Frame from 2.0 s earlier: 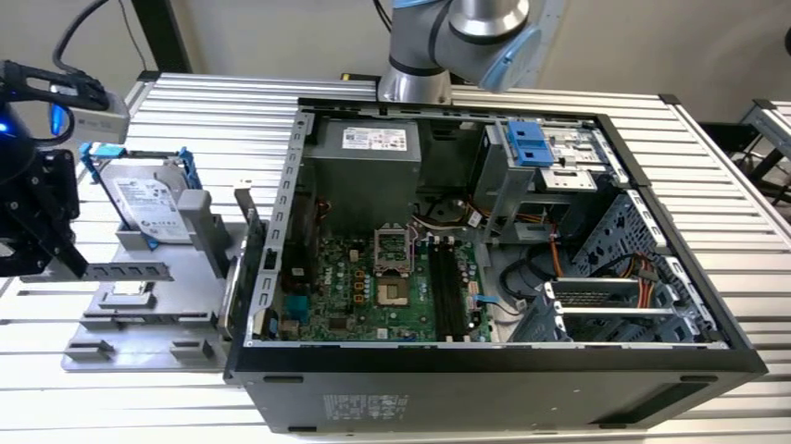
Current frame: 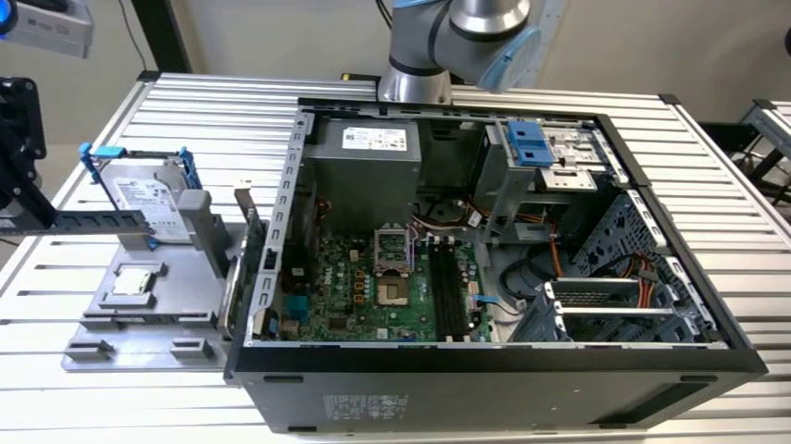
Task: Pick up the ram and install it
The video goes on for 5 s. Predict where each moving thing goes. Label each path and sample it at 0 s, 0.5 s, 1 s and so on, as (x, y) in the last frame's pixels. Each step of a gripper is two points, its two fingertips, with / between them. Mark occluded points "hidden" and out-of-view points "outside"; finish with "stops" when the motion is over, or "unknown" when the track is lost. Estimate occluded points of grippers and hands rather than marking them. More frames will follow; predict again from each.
RAM stick: (69, 223) (69, 223) (66, 223) (62, 223) (66, 223) (69, 220) (72, 215) (76, 210) (79, 204) (84, 201) (90, 201)
gripper: (43, 225)/(43, 225) (42, 224)/(42, 224) (40, 224)/(40, 224) (34, 224)/(34, 224) (36, 224)/(36, 224) (41, 224)/(41, 224) (45, 222)/(45, 222) (52, 213)/(52, 213) (60, 202)/(60, 202) (60, 202)/(60, 202) (70, 202)/(70, 202)

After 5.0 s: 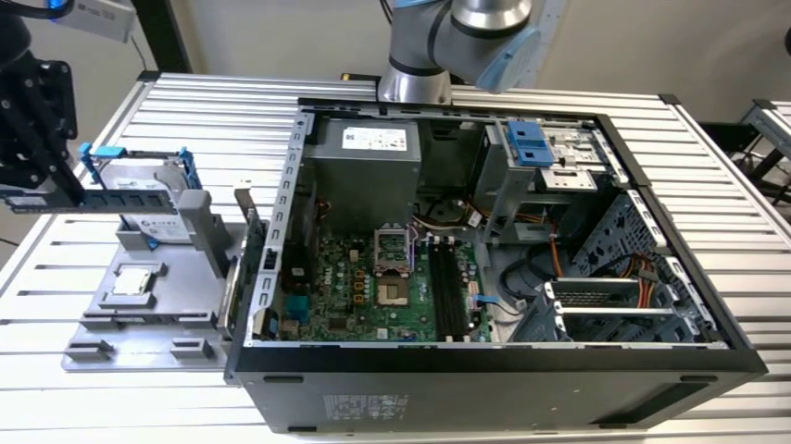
RAM stick: (90, 201) (103, 201) (115, 201) (129, 202) (143, 202) (160, 202) (177, 202) (193, 202) (210, 202) (227, 203) (245, 203)
gripper: (70, 202)/(70, 202) (83, 202)/(83, 202) (96, 203)/(96, 203) (111, 203)/(111, 203) (126, 203)/(126, 203) (143, 203)/(143, 203) (160, 203)/(160, 203) (178, 203)/(178, 203) (195, 203)/(195, 203) (213, 203)/(213, 203) (230, 204)/(230, 204)

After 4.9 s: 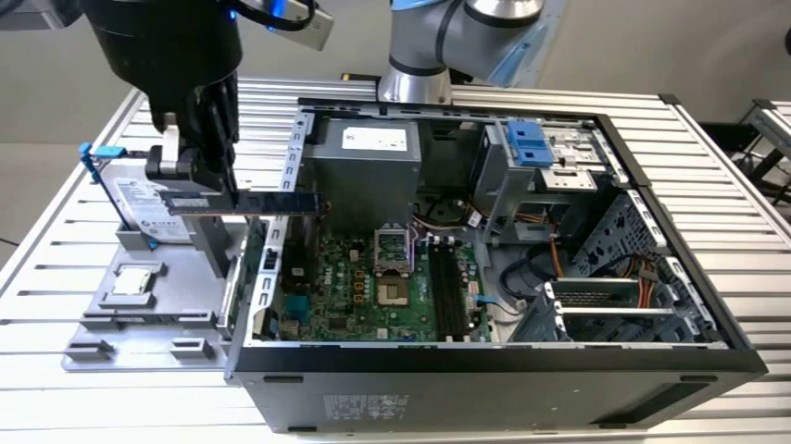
RAM stick: (241, 203) (260, 203) (275, 203) (290, 203) (303, 203) (314, 203) (325, 203) (336, 203) (347, 203) (360, 203) (374, 203)
gripper: (227, 204)/(227, 204) (246, 204)/(246, 204) (262, 204)/(262, 204) (273, 204)/(273, 204) (287, 204)/(287, 204) (297, 204)/(297, 204) (308, 204)/(308, 204) (320, 204)/(320, 204) (332, 204)/(332, 204) (343, 204)/(343, 204) (359, 204)/(359, 204)

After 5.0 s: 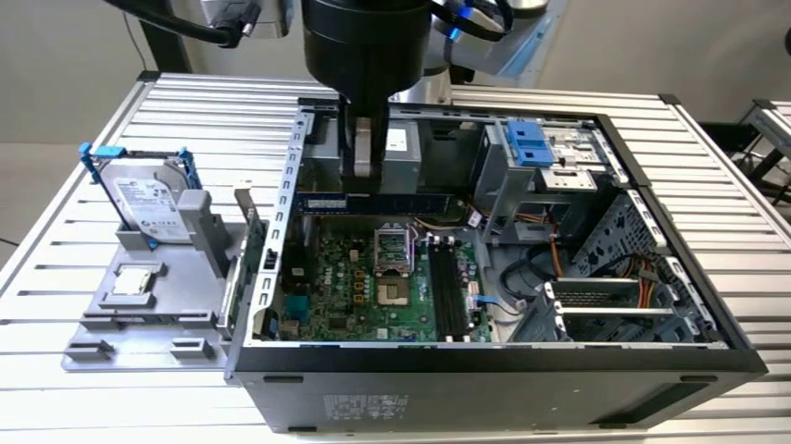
RAM stick: (374, 203) (392, 203) (408, 204) (419, 205) (429, 205) (438, 206) (457, 206) (477, 205) (492, 203) (498, 199) (500, 198)
gripper: (359, 204)/(359, 204) (378, 205)/(378, 205) (395, 205)/(395, 205) (405, 205)/(405, 205) (410, 205)/(410, 205) (419, 205)/(419, 205) (440, 205)/(440, 205) (462, 204)/(462, 204) (475, 202)/(475, 202) (479, 197)/(479, 197) (480, 197)/(480, 197)

